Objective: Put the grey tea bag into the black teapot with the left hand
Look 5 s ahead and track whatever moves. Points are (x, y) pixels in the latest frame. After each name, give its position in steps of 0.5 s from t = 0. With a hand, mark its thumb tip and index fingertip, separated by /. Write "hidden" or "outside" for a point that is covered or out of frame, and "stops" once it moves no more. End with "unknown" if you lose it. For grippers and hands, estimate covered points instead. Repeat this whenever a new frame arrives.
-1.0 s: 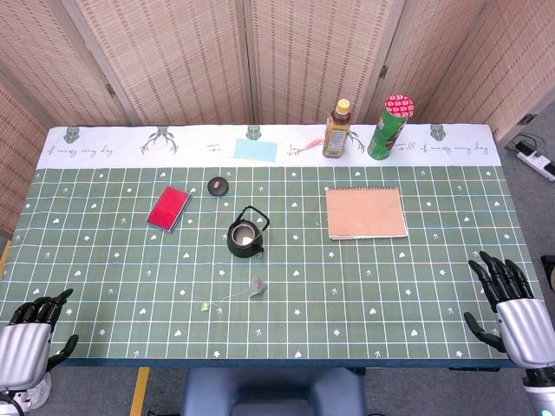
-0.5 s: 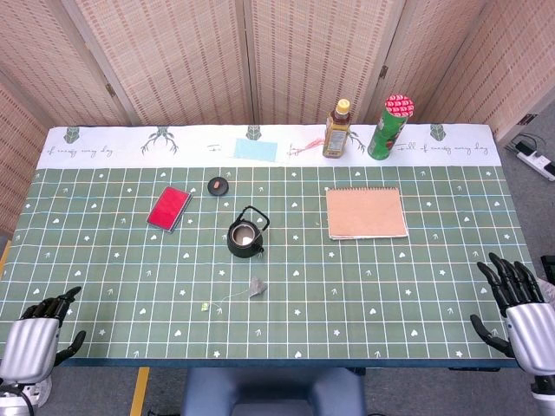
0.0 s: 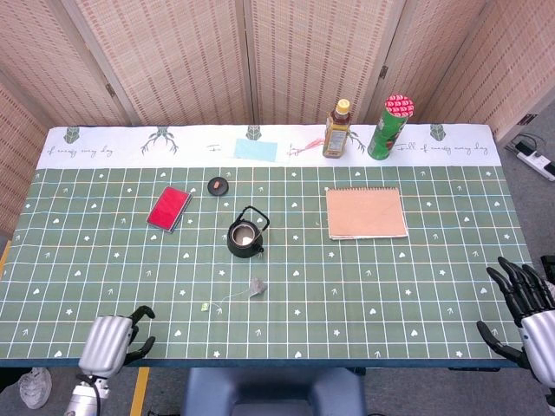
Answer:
grey tea bag: (257, 287) (257, 287) (257, 287) (257, 287) (257, 287) (257, 287) (257, 287) (257, 287) (257, 287) (254, 288) (245, 284)
left robot hand: (154, 338)/(154, 316) (193, 335)/(193, 315) (202, 322)/(202, 308) (208, 319)/(208, 304) (212, 310)/(211, 299) (206, 308)/(206, 299) (203, 307)/(202, 300) (199, 305)/(198, 300) (194, 302)/(191, 299) (191, 290)/(187, 288) (212, 270)/(210, 266)
right robot hand: (479, 322)/(488, 269) (493, 324)/(508, 270) (494, 325)/(510, 270) (504, 324)/(524, 269) (505, 324)/(526, 269) (505, 324)/(524, 269) (502, 323)/(520, 268) (499, 324)/(517, 268) (498, 324)/(514, 270) (501, 325)/(520, 270) (494, 329)/(509, 275)

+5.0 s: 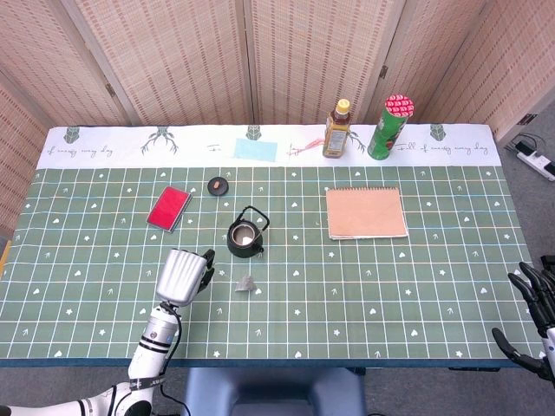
grey tea bag: (245, 284) (240, 281) (234, 250) (257, 239) (244, 228) (240, 229) (243, 237) stops
left robot hand: (212, 270)/(210, 266) (222, 249)/(221, 245) (236, 227)/(237, 222) (244, 210)/(246, 204) (235, 201)/(237, 193) (226, 214)/(226, 208) (220, 245)/(218, 241) (207, 270)/(204, 267) (199, 283)/(194, 280) (199, 290)/(199, 237) (172, 292)/(172, 233)
right robot hand: (494, 329)/(509, 275) (489, 334)/(502, 279) (493, 330)/(506, 275) (491, 322)/(503, 266) (489, 314)/(500, 259) (486, 312)/(497, 258) (479, 316)/(487, 263) (474, 323)/(480, 269) (473, 326)/(478, 273) stops

